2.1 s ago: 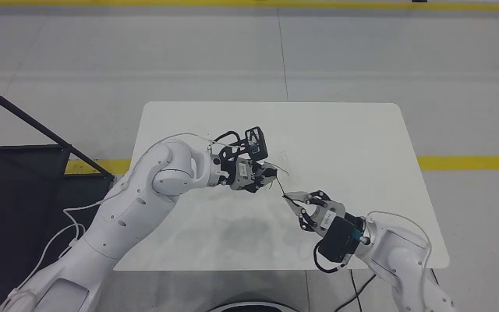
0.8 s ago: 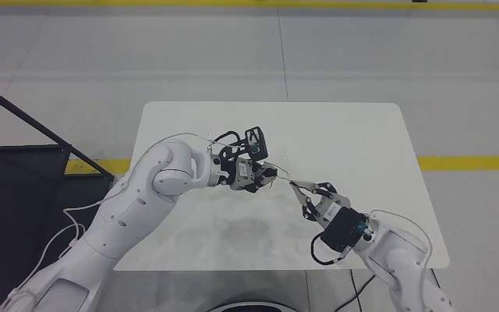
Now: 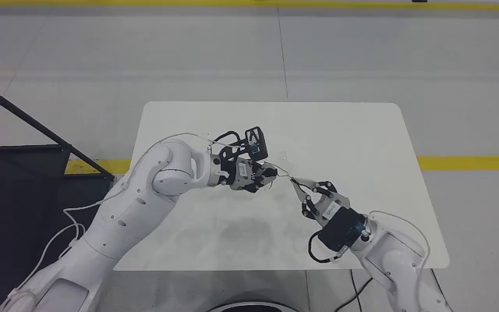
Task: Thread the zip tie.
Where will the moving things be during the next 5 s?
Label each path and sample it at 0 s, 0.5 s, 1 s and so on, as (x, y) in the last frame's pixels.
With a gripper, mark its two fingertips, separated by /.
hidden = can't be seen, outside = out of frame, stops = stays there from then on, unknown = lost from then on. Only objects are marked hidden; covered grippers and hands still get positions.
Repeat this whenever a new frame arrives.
black zip tie: (279, 176) (280, 175) (279, 176) (278, 177) (277, 178) (276, 179) (275, 177) (276, 177) (275, 168) (272, 159) (273, 160)
left gripper: (277, 172)/(276, 176) (277, 172)/(276, 176) (277, 172)/(276, 176) (277, 172)/(276, 176) (277, 172)/(276, 176) (277, 172)/(276, 176) (276, 168)/(276, 173) (277, 168)/(276, 173) (275, 162)/(275, 167) (271, 154)/(272, 159) (272, 155)/(273, 160)
right gripper: (290, 179)/(292, 177) (291, 175)/(292, 173) (286, 179)/(287, 177) (280, 183)/(282, 181) (275, 187)/(277, 185) (273, 190)/(275, 188) (272, 193)/(273, 190) (273, 192)/(274, 190) (271, 198)/(282, 180) (272, 212)/(295, 171) (267, 204)/(290, 165)

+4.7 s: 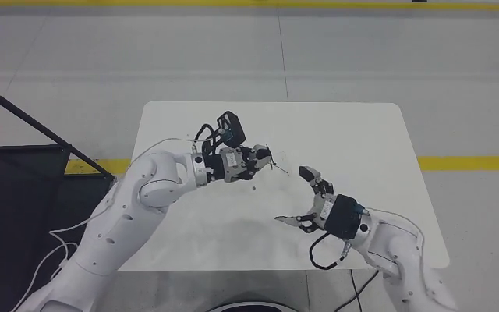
black zip tie: (271, 158) (274, 161) (274, 163) (273, 163) (274, 165) (277, 168) (276, 167) (274, 160) (273, 153) stops
left gripper: (270, 152)/(271, 158) (274, 157)/(274, 161) (274, 158)/(275, 162) (272, 152)/(278, 170) (259, 144)/(273, 178) (242, 141)/(261, 180) (238, 140)/(258, 179) (246, 141)/(262, 170) (258, 143)/(266, 160) (266, 145)/(270, 156) (269, 148)/(269, 152)
right gripper: (273, 218)/(300, 168) (263, 194)/(283, 162) (267, 180)/(274, 170) (274, 176)/(276, 171) (276, 180)/(279, 175) (278, 187)/(281, 182) (274, 193)/(277, 187) (272, 191)/(275, 187) (274, 188)/(276, 185) stops

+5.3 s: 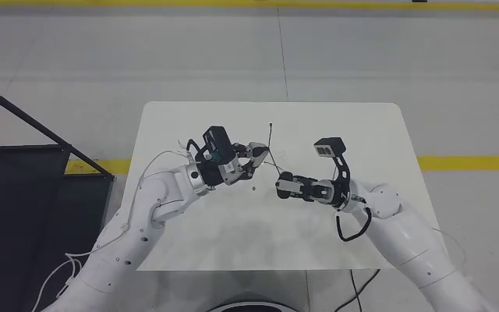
black zip tie: (272, 151) (277, 156) (282, 162) (287, 166) (285, 164) (287, 150) (283, 175) (277, 181) (275, 175) (273, 169) (272, 163)
left gripper: (268, 147)/(268, 151) (269, 156)/(269, 160) (270, 167)/(270, 170) (270, 176)/(270, 179) (269, 176)/(270, 181) (244, 153)/(259, 186) (216, 145)/(238, 187) (212, 145)/(236, 185) (210, 145)/(231, 184) (205, 144)/(225, 183) (201, 144)/(219, 183)
right gripper: (276, 184)/(278, 182) (283, 178)/(286, 176) (291, 172)/(293, 170) (299, 166)/(302, 164) (302, 167)/(304, 164) (297, 175)/(300, 172) (291, 198)/(294, 193) (285, 197)/(288, 192) (277, 194)/(279, 190) (269, 193)/(271, 189) (260, 191)/(263, 187)

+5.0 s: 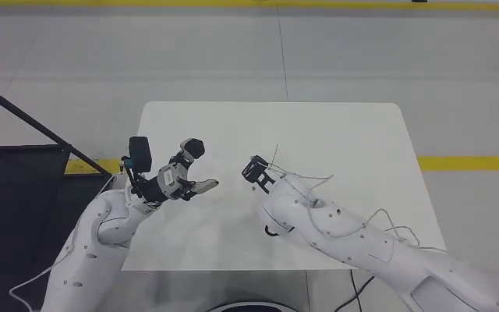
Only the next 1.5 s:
right gripper: (260, 191)/(263, 187) (254, 198)/(276, 180) (258, 195)/(287, 172) (271, 185)/(301, 167)

